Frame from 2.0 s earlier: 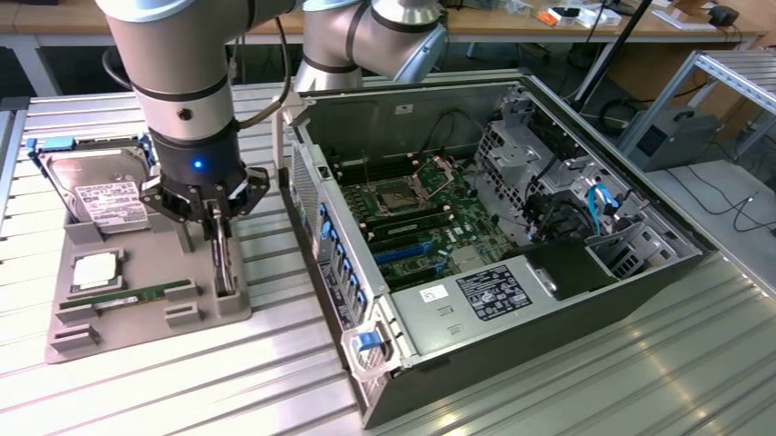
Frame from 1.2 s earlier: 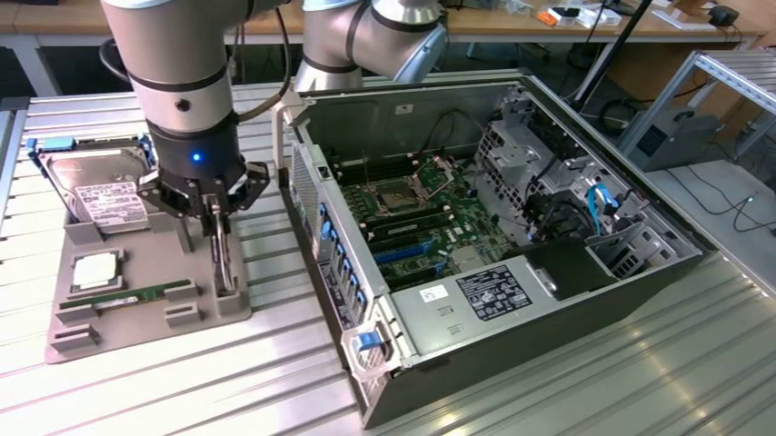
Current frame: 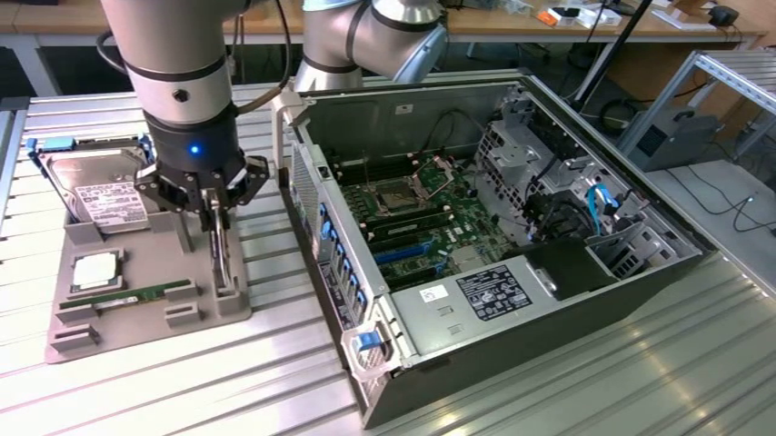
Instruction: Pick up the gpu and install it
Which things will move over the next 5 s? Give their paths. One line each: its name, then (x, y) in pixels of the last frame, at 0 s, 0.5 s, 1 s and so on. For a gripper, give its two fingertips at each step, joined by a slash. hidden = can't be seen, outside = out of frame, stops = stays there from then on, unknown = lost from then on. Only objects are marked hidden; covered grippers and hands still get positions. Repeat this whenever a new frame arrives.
graphics card: (219, 240) (219, 238) (218, 235) (217, 233) (217, 230) (216, 228) (215, 226) (215, 224) (214, 222) stops
gripper: (226, 222)/(211, 224) (225, 220)/(210, 222) (225, 218)/(210, 220) (225, 215)/(209, 217) (224, 213)/(209, 214) (224, 210)/(208, 212) (223, 208)/(208, 210) (223, 207)/(207, 209) (223, 204)/(207, 206) (222, 202)/(206, 204) (222, 198)/(206, 200)

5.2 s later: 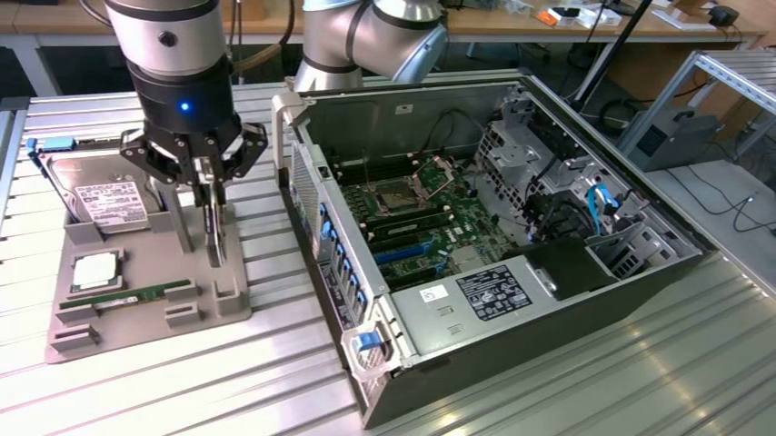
graphics card: (212, 216) (211, 213) (210, 210) (210, 207) (209, 205) (209, 202) (209, 199) (208, 195) (207, 192) stops
gripper: (221, 197)/(205, 199) (221, 193)/(204, 195) (220, 191)/(204, 193) (220, 189)/(204, 191) (219, 187)/(203, 189) (219, 184)/(202, 186) (218, 181)/(202, 183) (218, 178)/(201, 180) (217, 176)/(200, 177) stops

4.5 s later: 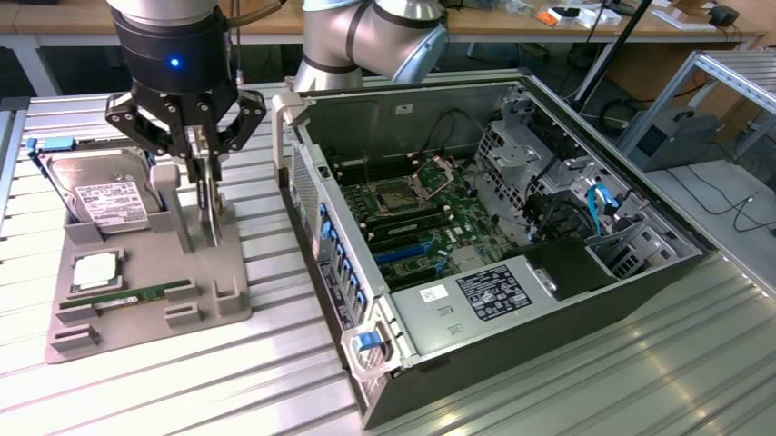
graphics card: (207, 190) (207, 187) (206, 184) (205, 182) (205, 179) (204, 176) (204, 174) (203, 172) stops
gripper: (217, 173)/(200, 175) (217, 171)/(199, 172) (216, 168)/(199, 170) (216, 165)/(198, 167) (215, 162)/(197, 164) (215, 160)/(197, 162) (214, 158)/(196, 159) (214, 156)/(196, 157) stops

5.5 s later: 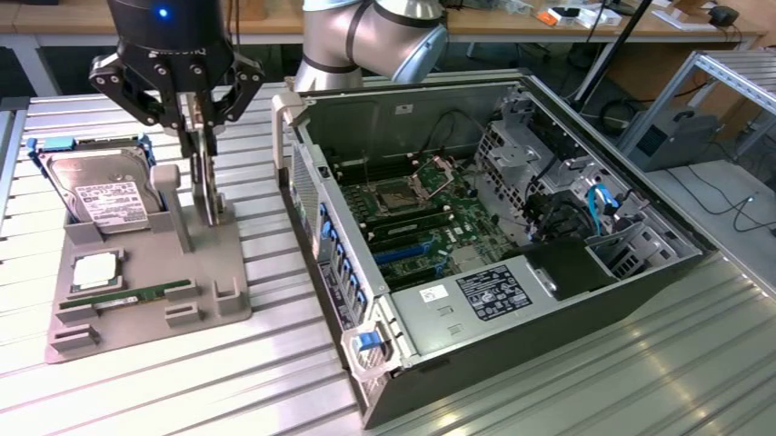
graphics card: (202, 163) (202, 161) (201, 159) (201, 157) (201, 156) (200, 153) (200, 151) (199, 149) stops
gripper: (212, 148)/(194, 150) (212, 146)/(194, 148) (212, 145)/(193, 146) (211, 143)/(193, 144) (211, 140)/(192, 142) (211, 138)/(192, 139) (210, 136)/(191, 137) (210, 133)/(191, 134) stops

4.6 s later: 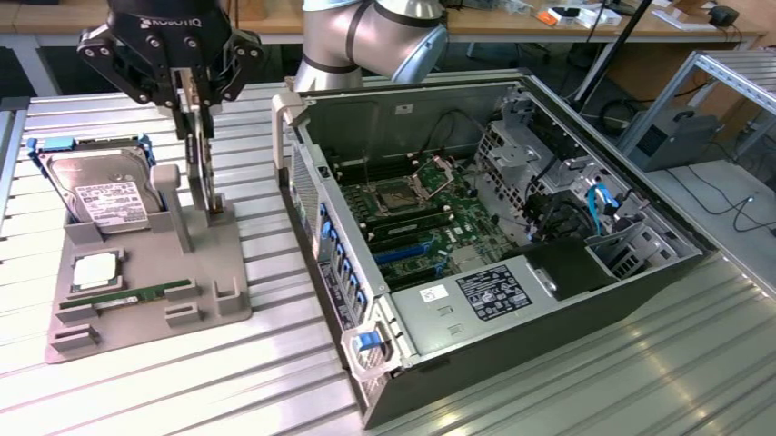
graphics card: (199, 145) (198, 143) (198, 141) (197, 139) (196, 136) (196, 133) (196, 130) (195, 127) stops
gripper: (209, 130)/(190, 131) (209, 128)/(190, 129) (208, 126)/(189, 127) (208, 123)/(188, 124) (207, 120)/(188, 121) (207, 116)/(187, 117) (206, 113)/(186, 114) (206, 111)/(186, 112) (205, 108)/(185, 109) stops

